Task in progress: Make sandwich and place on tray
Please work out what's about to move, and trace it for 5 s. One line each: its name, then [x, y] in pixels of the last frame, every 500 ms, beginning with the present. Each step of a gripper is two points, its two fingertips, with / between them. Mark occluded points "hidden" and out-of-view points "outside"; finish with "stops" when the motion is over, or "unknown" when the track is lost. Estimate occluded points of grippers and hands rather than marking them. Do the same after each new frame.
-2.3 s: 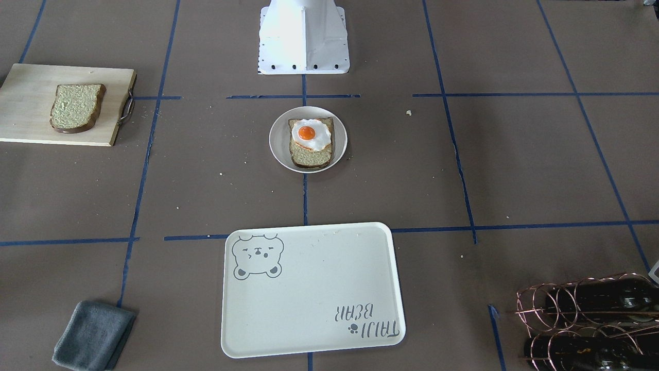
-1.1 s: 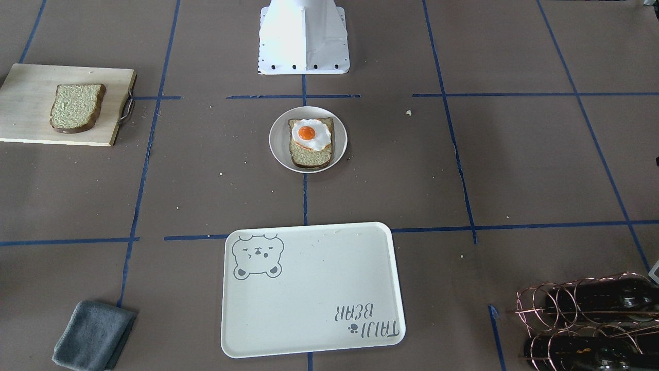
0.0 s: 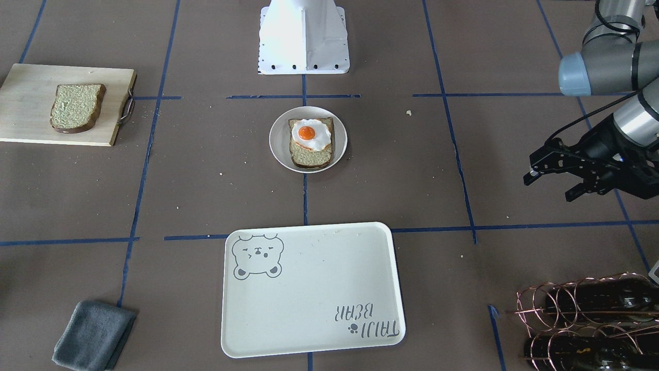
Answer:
plain bread slice: [77, 107] [77, 107] [77, 107] [77, 107] [77, 107] [78, 107] [80, 108] [82, 108] [98, 111] [115, 115] [184, 122]
robot's left gripper: [561, 197]/[522, 182] [519, 186]/[482, 175] [495, 180]/[459, 169] [493, 180]/[457, 168] [493, 180]/[457, 169] [493, 181]/[457, 169] [493, 181]/[457, 169] [494, 181]/[458, 170] [494, 182]/[458, 170] [492, 182]/[456, 171] [485, 181]/[450, 170]
robot's right gripper: outside [29, 132]/outside [55, 107]/[22, 107] [67, 104]/[35, 106] [67, 106]/[41, 107] [63, 107]/[49, 108] [63, 107]/[50, 108] [62, 108]/[60, 108] [68, 102]/[65, 102] [94, 115]/[92, 115] [186, 130]/[184, 131]

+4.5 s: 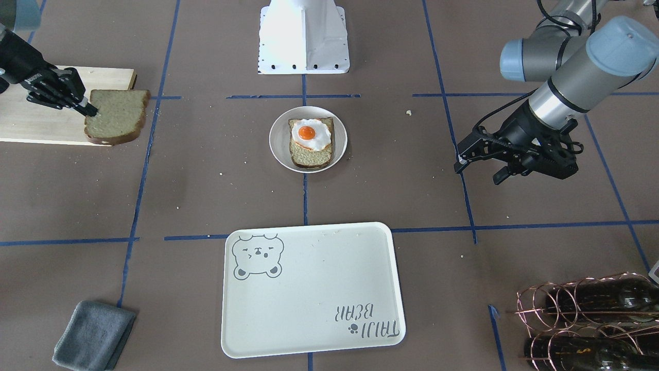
plain bread slice: [116, 115] [188, 123] [261, 130] [297, 134] [301, 137] [306, 140] stops
robot's left gripper: [492, 182]/[456, 171] [485, 181]/[450, 170] [483, 180]/[448, 170] [484, 180]/[449, 170] [484, 180]/[449, 170] [482, 180]/[447, 170] [437, 171]/[403, 163] [382, 150]/[353, 146] [359, 140]/[336, 138] [351, 136]/[335, 135] [346, 136]/[335, 135]
robot's right gripper: [97, 116]/[95, 117] [192, 130]/[190, 131] [266, 130]/[264, 131] [287, 134]/[285, 135] [290, 136]/[288, 137] [298, 136]/[278, 139] [280, 136]/[244, 138] [219, 142]/[177, 143] [168, 145]/[122, 149] [158, 146]/[112, 150] [156, 147]/[110, 151]

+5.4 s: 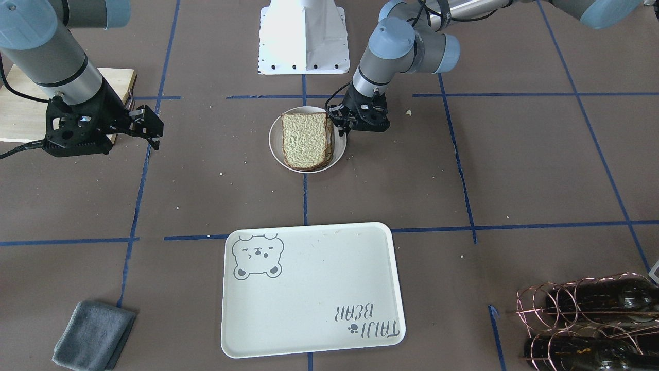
plain bread slice: [307, 140] [303, 153] [299, 170] [306, 229] [312, 282] [309, 296] stops
round white plate: [308, 139] [304, 151] [300, 167] [307, 224] [312, 274] [311, 288] stops
bread slice with fried egg: [311, 142] [307, 155] [304, 170] [310, 225] [314, 273] [312, 286] stops
robot's left gripper: [341, 135]/[339, 135] [332, 131]/[330, 131] [334, 150]/[333, 150] [330, 197]/[329, 198] [335, 238]/[334, 239] [332, 250]/[331, 251] [345, 232]/[331, 244] [392, 212]/[363, 225] [496, 204]/[454, 203] [627, 202]/[576, 192] outside/[636, 170]
robot's right gripper: [154, 147]/[108, 151] [122, 149]/[73, 154] [37, 149]/outside outside outside outside outside outside outside outside outside

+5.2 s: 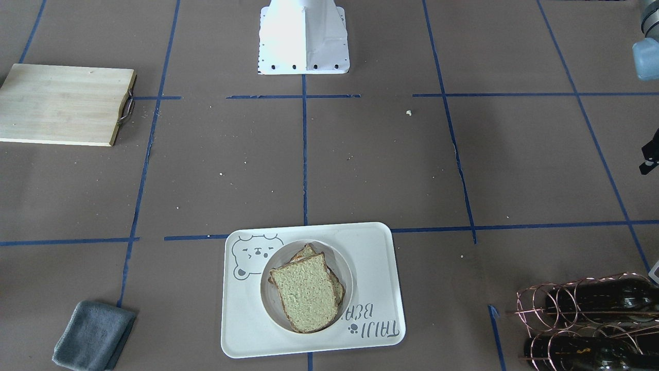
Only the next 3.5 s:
robot's left gripper: outside/[642, 171] outside outside outside outside stops

